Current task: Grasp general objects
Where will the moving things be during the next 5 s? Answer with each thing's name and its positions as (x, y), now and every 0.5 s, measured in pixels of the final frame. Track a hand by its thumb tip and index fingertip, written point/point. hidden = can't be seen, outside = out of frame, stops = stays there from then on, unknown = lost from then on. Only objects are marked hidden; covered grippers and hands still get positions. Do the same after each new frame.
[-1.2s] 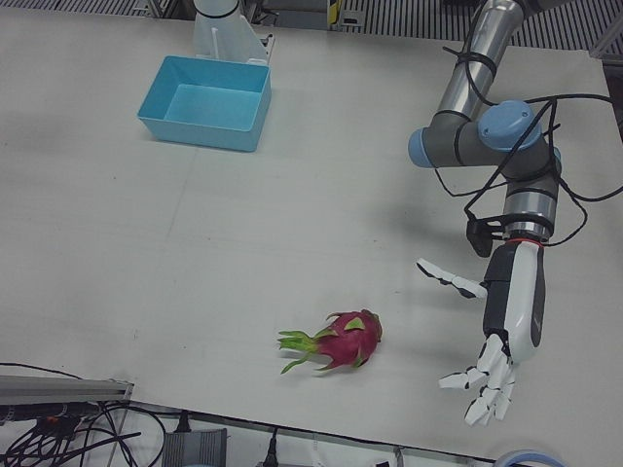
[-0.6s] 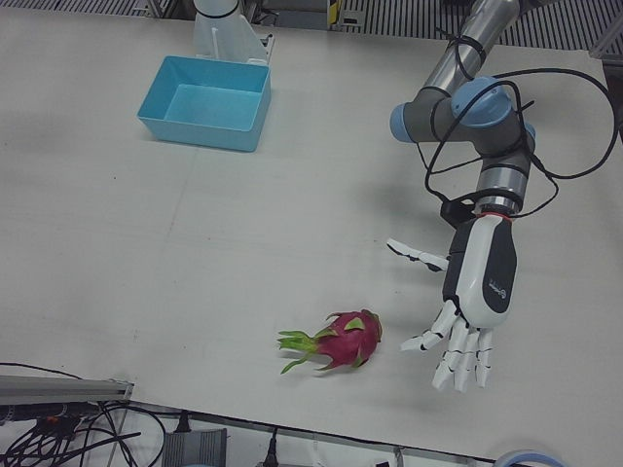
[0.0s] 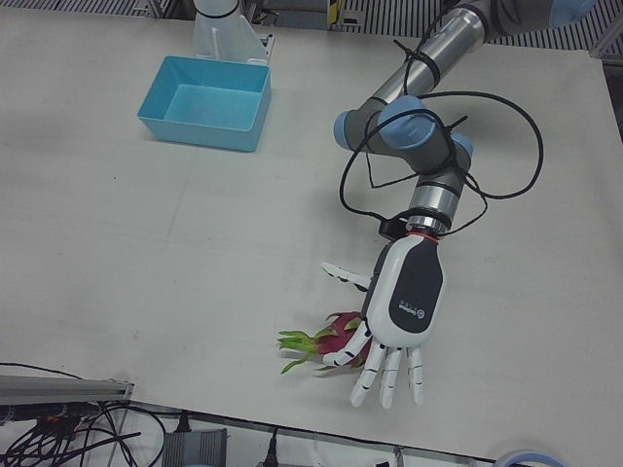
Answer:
pink dragon fruit: (342, 340) (342, 340) (342, 340) (342, 340) (342, 340) (341, 339) (340, 339) (340, 339) (340, 339) (339, 333) (338, 326)
white five-fingered robot hand: (324, 267)/(325, 360) (323, 272)/(320, 367) (323, 277)/(320, 372) (328, 284)/(337, 373) (333, 290)/(353, 374) (335, 294)/(361, 374) (334, 293)/(359, 373) (338, 292)/(359, 374) (336, 296)/(357, 376) (336, 295)/(357, 370) (336, 293)/(357, 362)

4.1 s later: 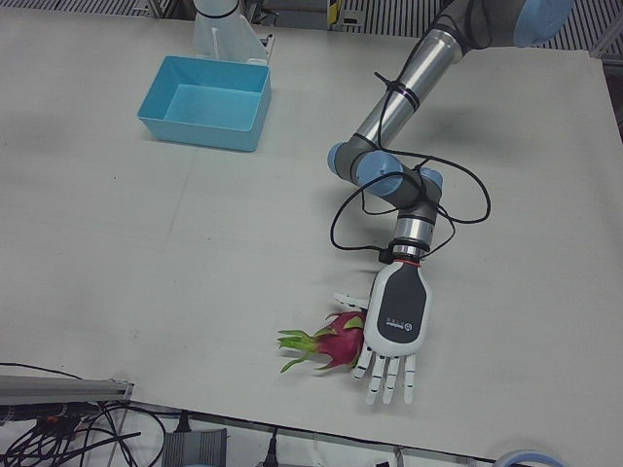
pink dragon fruit: (340, 339) (339, 332) (338, 325) (334, 314) (289, 238) (249, 165) (252, 112) (255, 58) (243, 26) (218, 12) hidden
white five-fingered robot hand: (336, 297)/(356, 377) (336, 294)/(357, 368) (336, 292)/(358, 360) (335, 286)/(355, 348) (301, 214)/(293, 276) (270, 144)/(237, 205) (273, 98)/(232, 146) (275, 51)/(228, 86) (263, 23)/(212, 49) (237, 10)/(187, 29) (229, 8)/(176, 31)

